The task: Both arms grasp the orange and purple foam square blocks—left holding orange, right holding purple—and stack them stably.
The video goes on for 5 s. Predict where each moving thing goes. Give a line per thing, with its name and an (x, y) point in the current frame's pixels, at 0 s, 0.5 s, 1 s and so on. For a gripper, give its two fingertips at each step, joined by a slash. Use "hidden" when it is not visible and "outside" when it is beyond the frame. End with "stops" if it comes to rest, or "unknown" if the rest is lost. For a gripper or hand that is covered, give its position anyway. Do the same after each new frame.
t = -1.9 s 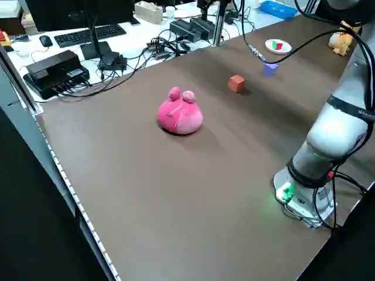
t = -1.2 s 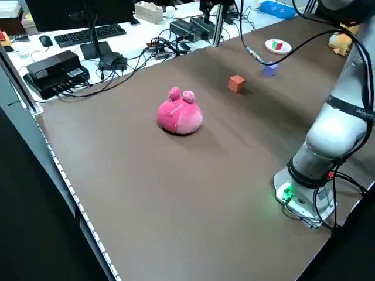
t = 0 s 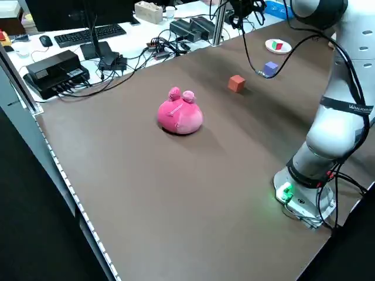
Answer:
left gripper: (238, 30)/(262, 25) (228, 39)/(249, 40) (227, 46)/(246, 50) (231, 51)/(247, 57) (234, 57)/(249, 63) (235, 68)/(250, 75) (235, 75)/(250, 83) (234, 77)/(248, 84) (233, 78)/(247, 85) stops
right gripper: outside outside outside outside (278, 33)/(294, 39) (274, 44)/(289, 50) (270, 52)/(286, 58) (268, 56)/(283, 63) (266, 61)/(281, 68) (265, 64)/(279, 71) (265, 65)/(277, 71)

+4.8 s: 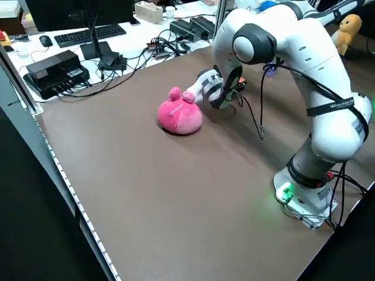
orange foam block: (237, 83) (238, 82) (239, 82) (241, 80) (255, 75) (263, 72) (263, 72) (264, 72) hidden hidden hidden
left gripper: (233, 80)/(244, 85) (234, 80)/(245, 85) (234, 79)/(245, 84) (236, 78)/(246, 83) (251, 73)/(261, 78) (259, 70)/(268, 75) stops

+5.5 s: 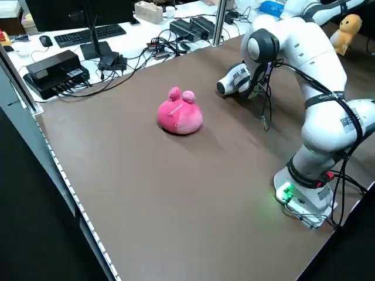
left gripper: (259, 70)/(269, 75) (259, 70)/(269, 75) (259, 70)/(269, 75) (259, 70)/(269, 75) (259, 70)/(269, 75) (258, 69)/(269, 76) (256, 69)/(270, 77) (255, 69)/(270, 77) (252, 69)/(268, 79) (249, 71)/(264, 80) (246, 73)/(261, 82)
right gripper: (262, 61)/(272, 67) (262, 61)/(272, 67) (262, 61)/(272, 67) (262, 61)/(272, 67) (262, 61)/(272, 67) (261, 61)/(273, 67) (260, 60)/(274, 67) (259, 60)/(274, 67) (262, 55)/(278, 63) (267, 47)/(283, 55) (273, 39)/(289, 46)

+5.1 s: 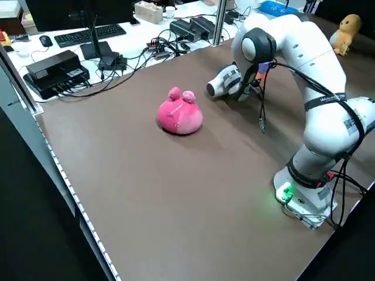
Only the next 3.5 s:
left gripper: (246, 73)/(261, 82) (234, 68)/(249, 75) (224, 60)/(241, 67) (219, 55)/(241, 57) (215, 49)/(242, 47) (215, 39)/(240, 36) (216, 28)/(236, 25) (224, 13)/(240, 9)
right gripper: (274, 38)/(289, 45) (281, 19)/(297, 25) outside outside outside outside outside outside

